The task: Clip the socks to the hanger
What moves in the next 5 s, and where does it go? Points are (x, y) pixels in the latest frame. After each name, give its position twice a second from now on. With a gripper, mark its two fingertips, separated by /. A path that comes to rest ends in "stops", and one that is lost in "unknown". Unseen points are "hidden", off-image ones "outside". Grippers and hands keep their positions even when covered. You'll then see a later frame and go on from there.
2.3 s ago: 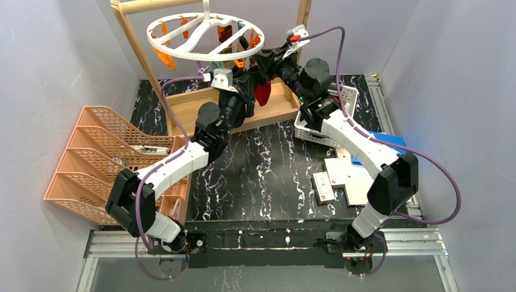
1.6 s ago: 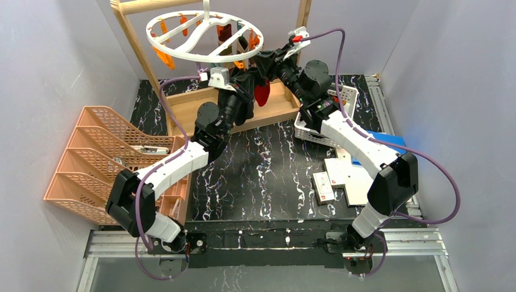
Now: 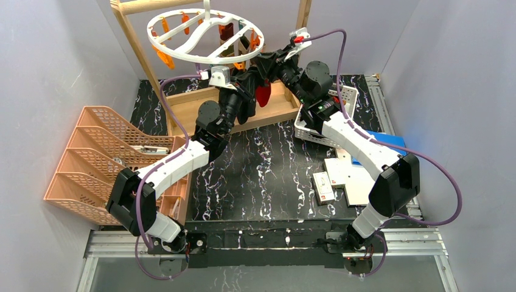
robot's right gripper: (254, 55)/(259, 53) (252, 57)/(261, 54) (247, 59)/(267, 52) (249, 54)/(269, 49) (252, 57)/(273, 52) (254, 59)/(272, 54) (249, 57)/(268, 50) (238, 69)/(257, 59) (241, 62)/(256, 55) stops

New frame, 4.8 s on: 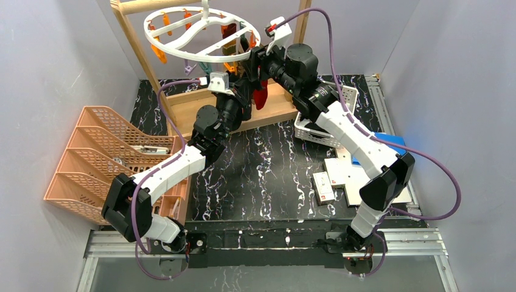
robot's right gripper: (242, 61)/(255, 55) (244, 61)/(252, 58) (246, 60)/(251, 58) (244, 59)/(250, 56) (244, 59)/(249, 57) (241, 59)/(254, 55) (239, 57)/(260, 51) (246, 57)/(268, 50) (248, 62)/(270, 56) (247, 60)/(264, 59) (246, 66)/(261, 66)

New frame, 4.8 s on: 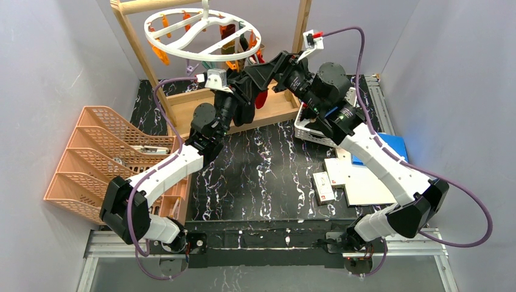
plain black sock: (237, 97) (236, 97) (234, 97) (232, 98) (233, 99) (233, 99) (238, 97) (252, 91) (258, 87) (253, 86) (261, 81)
robot's left gripper: (245, 73)/(250, 74) (243, 73)/(252, 74) (241, 73)/(254, 74) (222, 84)/(240, 88) (187, 131)/(207, 134) (180, 145)/(200, 147) (177, 148)/(197, 150) stops
robot's right gripper: (246, 66)/(262, 65) (248, 67)/(264, 65) (250, 67)/(267, 64) (250, 72)/(266, 69) (245, 60)/(253, 68) (234, 57)/(240, 70) (245, 49)/(247, 56) (258, 39)/(259, 45) (266, 30)/(267, 40) (269, 28)/(270, 43) (284, 38)/(289, 50)

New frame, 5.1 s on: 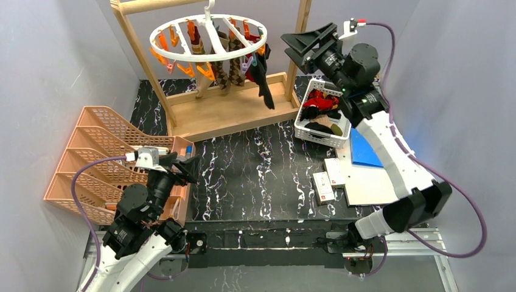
plain black sock: (262, 80) (256, 84) (259, 82) (257, 86) (256, 87) (253, 90) (252, 90) (252, 90) (249, 93) stops
black sock with blue and grey patches: (321, 127) (321, 127) (321, 127) (321, 127) (321, 126) (321, 124) (322, 120) (324, 116) (330, 107) (328, 93) (324, 62)
tan and red patterned sock: (322, 121) (322, 121) (322, 121) (322, 121) (322, 121) (321, 121) (321, 117) (320, 114) (316, 113) (310, 112) (310, 111)
robot's left gripper: (177, 152)/(199, 153) (187, 157)/(208, 157) (195, 157)/(217, 158) (192, 156)/(214, 157) stops
robot's right gripper: (283, 36)/(286, 49) (309, 108)/(330, 114) (318, 122)/(335, 132) (311, 112)/(327, 119) (312, 121)/(324, 125) (320, 127)/(321, 127) (331, 110)/(331, 110) (334, 100)/(334, 100) (334, 84)/(334, 84) (337, 55)/(337, 55) (337, 33)/(337, 33)

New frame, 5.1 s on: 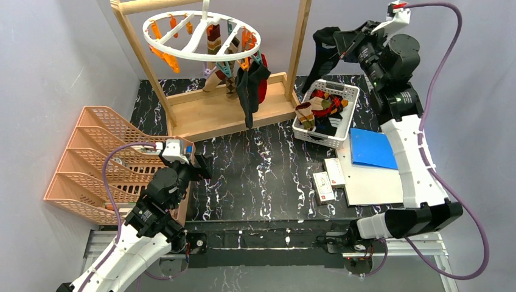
black sock with blue and grey patches: (323, 56) (299, 100) (270, 141) (269, 175) (275, 183) (281, 190) (284, 193) (278, 181) (271, 172) (267, 166) (264, 166)
robot's left gripper: (190, 154)/(212, 155) (190, 154)/(212, 155) (185, 154)/(208, 154) (185, 154)/(207, 154) (186, 154)/(208, 154) (187, 154)/(209, 154) (187, 154)/(210, 155) (198, 152)/(219, 154) (238, 144)/(247, 155) (246, 145)/(251, 158) (244, 144)/(251, 157)
robot's right gripper: (337, 32)/(337, 32) (314, 72)/(314, 72) (276, 109)/(276, 109) (293, 164)/(305, 163) (274, 169)/(288, 166) (266, 163)/(279, 158) (259, 167)/(262, 165) (267, 148)/(267, 148) (271, 149)/(271, 149) (268, 150)/(268, 150) (265, 151)/(265, 151)

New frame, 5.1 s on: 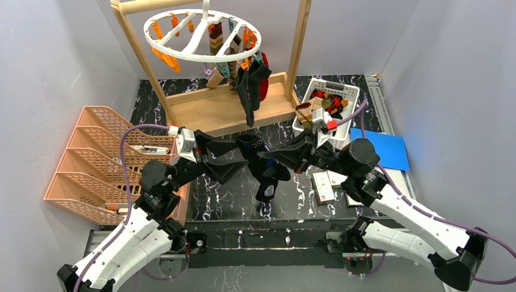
black sock with blue and grey patches: (264, 166) (261, 172) (260, 175) (249, 177) (244, 178) (244, 178) (244, 178) (244, 175) (249, 164) (247, 157) (248, 156)
robot's left gripper: (241, 143)/(248, 159) (247, 148)/(250, 161) (247, 156)/(247, 158) (243, 154)/(244, 156) (244, 158)/(244, 159) (244, 158)/(244, 160) (244, 158)/(244, 160) (242, 153)/(244, 161) (229, 130)/(240, 146) (202, 121)/(225, 137) (225, 123)/(245, 135)
robot's right gripper: (265, 151)/(265, 151) (262, 154)/(262, 154) (262, 153)/(262, 153) (263, 151)/(269, 137) (253, 141)/(261, 123) (250, 151)/(257, 136) (246, 155)/(252, 143) (248, 144)/(248, 144) (249, 134)/(249, 134) (254, 129)/(254, 129) (254, 130)/(254, 130)

